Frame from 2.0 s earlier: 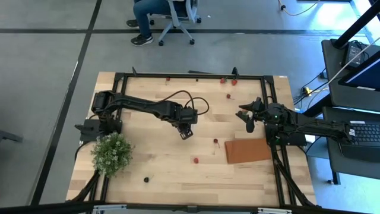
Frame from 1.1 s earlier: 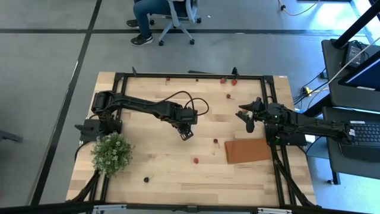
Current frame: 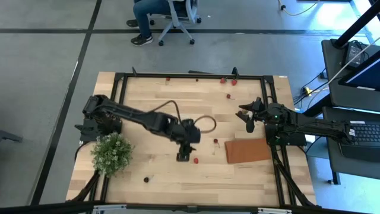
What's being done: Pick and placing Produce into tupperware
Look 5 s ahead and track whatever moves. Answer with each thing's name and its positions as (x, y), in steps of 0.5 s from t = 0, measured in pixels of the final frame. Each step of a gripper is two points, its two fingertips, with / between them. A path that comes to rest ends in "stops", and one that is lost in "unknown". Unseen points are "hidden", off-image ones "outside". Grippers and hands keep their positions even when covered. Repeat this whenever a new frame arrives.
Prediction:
robot's left gripper: (196, 140)/(195, 148) (200, 149)/(200, 157) (197, 157)/(196, 165) (198, 157)/(197, 165) (197, 158)/(196, 165) (197, 158)/(196, 164) (197, 159)/(196, 163) (194, 146)/(194, 150) (183, 123)/(184, 127) (183, 124)/(185, 127) (185, 125)/(187, 128)

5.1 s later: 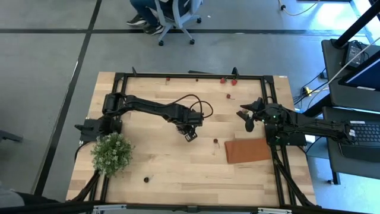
robot's left gripper: (186, 125)/(188, 128) (184, 125)/(187, 130) (174, 129)/(177, 136) (163, 151)/(168, 158) (152, 174)/(157, 180) (150, 178)/(156, 183) (147, 180)/(151, 184) (149, 184)/(153, 187) (150, 183)/(154, 187) (145, 185)/(151, 191) (145, 185)/(151, 190)

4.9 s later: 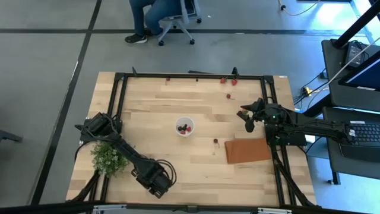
robot's left gripper: (145, 185)/(151, 190) (144, 186)/(148, 189) (145, 185)/(148, 188) (159, 179)/(162, 182) (186, 147)/(189, 150) (185, 123)/(188, 126) (182, 126)/(185, 129) (186, 126)/(189, 129) (186, 126)/(189, 129) (185, 124)/(190, 129) (189, 102)/(194, 110)

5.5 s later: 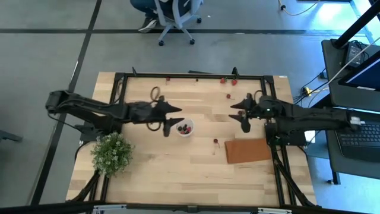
dark red cherry: (216, 141) hidden hidden hidden hidden hidden hidden hidden hidden hidden (183, 125)
robot's left gripper: (182, 110)/(184, 118) (170, 114)/(172, 121) (167, 116)/(169, 124) (159, 117)/(161, 123) stops
robot's right gripper: (228, 116)/(230, 108) (218, 138)/(218, 130) (211, 147)/(212, 138) (214, 146)/(216, 138) (215, 144)/(216, 140) (198, 136)/(199, 134) (182, 116)/(182, 114) (180, 126)/(181, 124) (180, 127)/(181, 124) (185, 124)/(187, 118) (227, 101)/(231, 97)

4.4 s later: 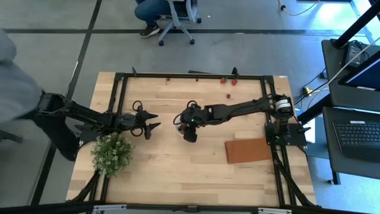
robot's right gripper: (182, 128)/(183, 121) (219, 106)/(224, 101) (238, 106)/(245, 104) (235, 113)/(243, 111) (235, 116)/(242, 113) (234, 116)/(240, 113) (235, 116)/(237, 115) (234, 116)/(236, 115) (228, 114)/(232, 112) (221, 110)/(230, 107) (222, 109)/(230, 106)

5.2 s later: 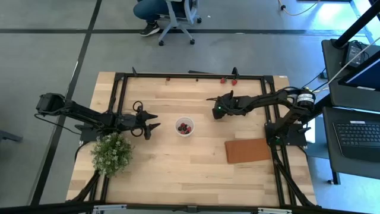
robot's right gripper: (221, 111)/(229, 108) (223, 113)/(232, 110) (224, 113)/(229, 111) (225, 112)/(228, 111) (205, 109)/(208, 107) (184, 111)/(186, 108) (182, 125)/(184, 122) (183, 131)/(185, 128) (183, 131)/(185, 127) (183, 131)/(186, 124) (205, 113)/(209, 106)

